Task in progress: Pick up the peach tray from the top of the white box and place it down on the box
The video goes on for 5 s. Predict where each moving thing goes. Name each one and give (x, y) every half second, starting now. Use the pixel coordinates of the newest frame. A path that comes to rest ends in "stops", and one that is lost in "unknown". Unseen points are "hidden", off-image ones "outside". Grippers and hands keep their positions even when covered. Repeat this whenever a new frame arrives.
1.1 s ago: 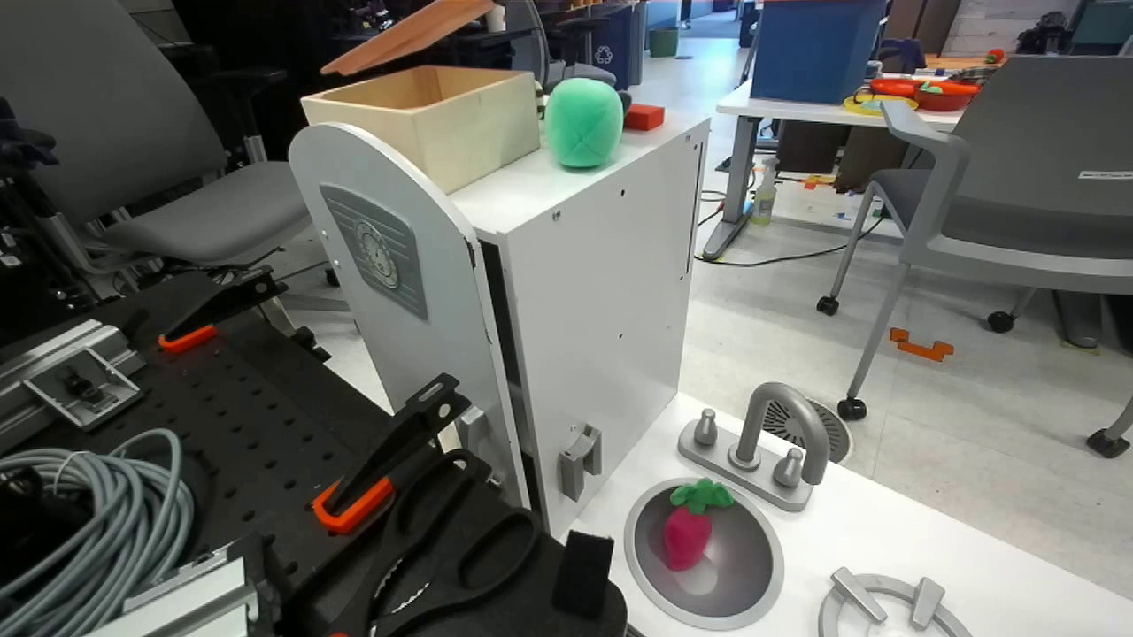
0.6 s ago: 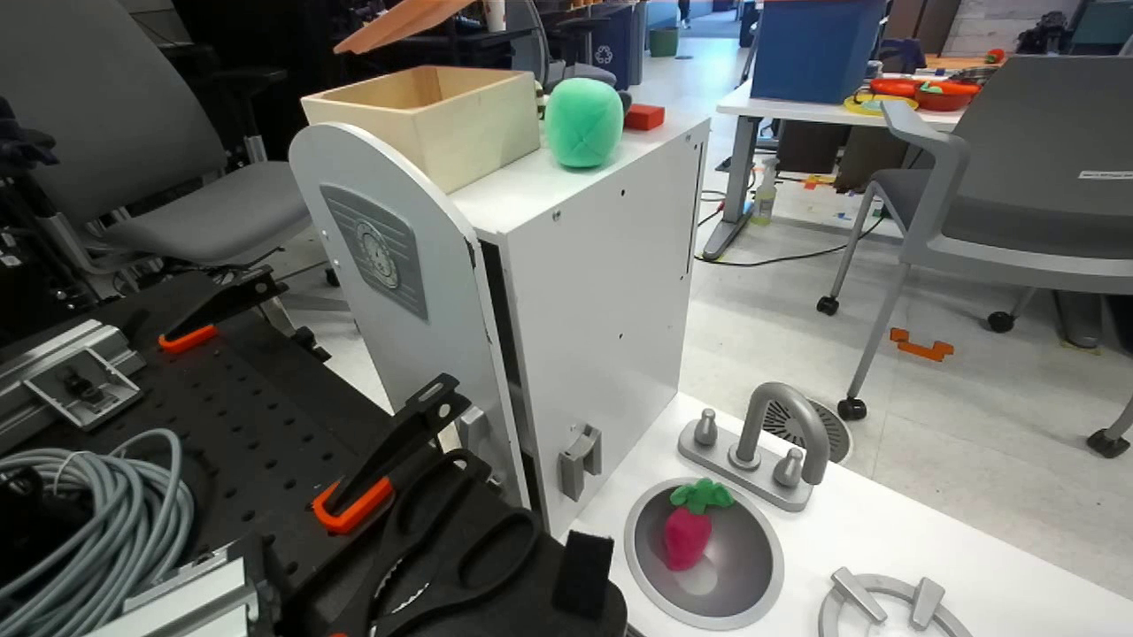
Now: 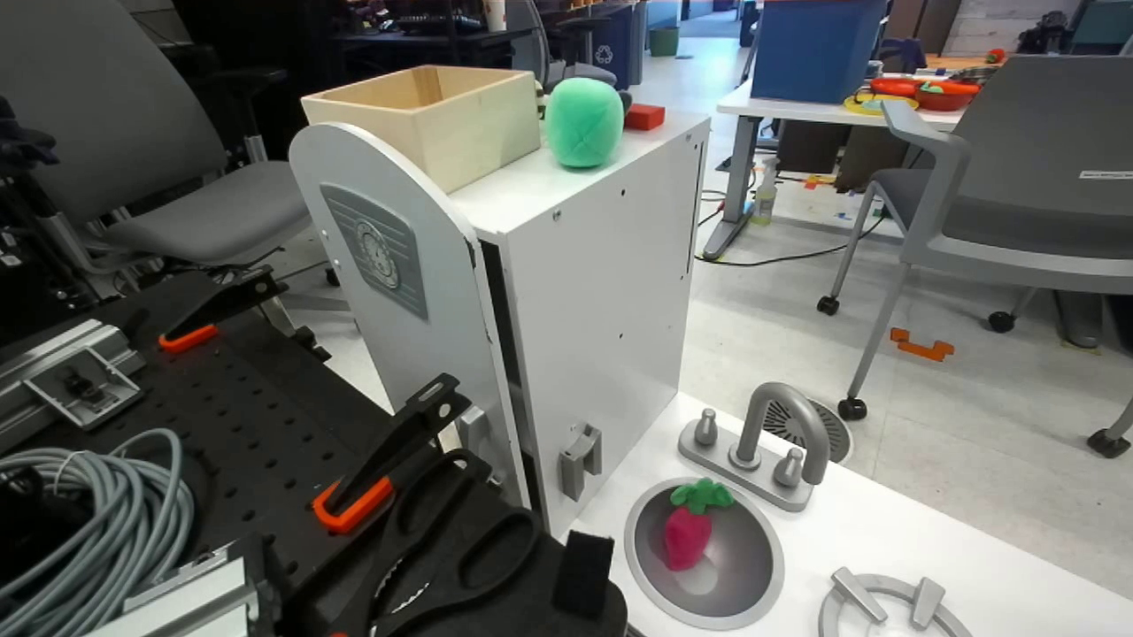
peach plastic tray: hidden (459, 6) (544, 14) (549, 11) hidden (535, 5) (491, 5) (437, 4) (393, 6) (415, 19) (421, 25)

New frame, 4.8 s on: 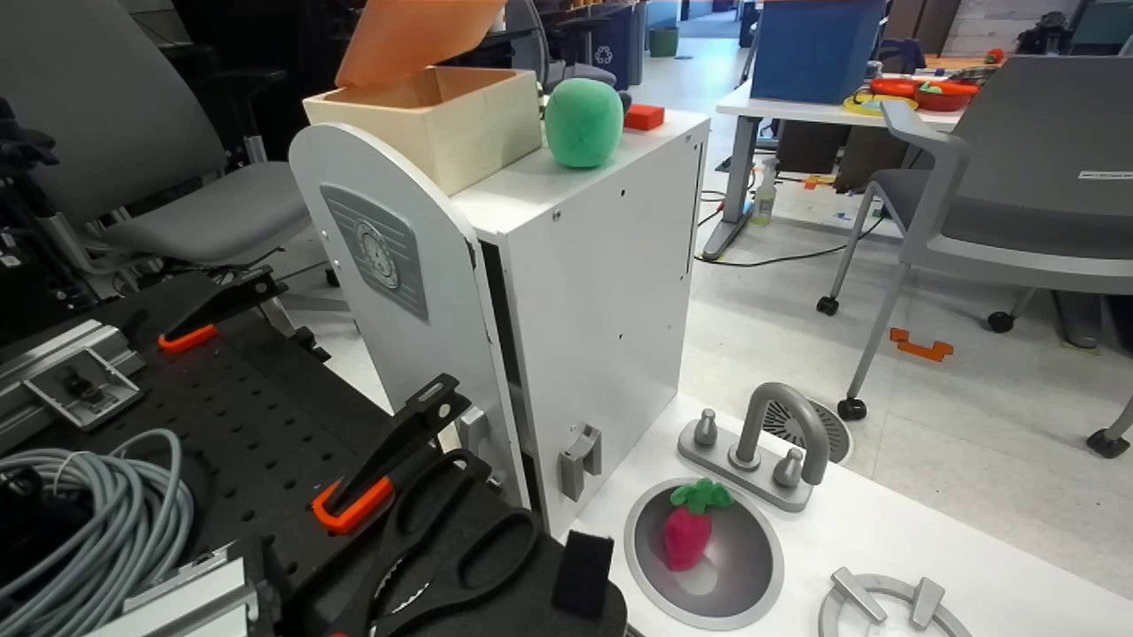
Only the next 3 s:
peach plastic tray: (421, 25) (421, 25) (467, 69) (480, 83) stops

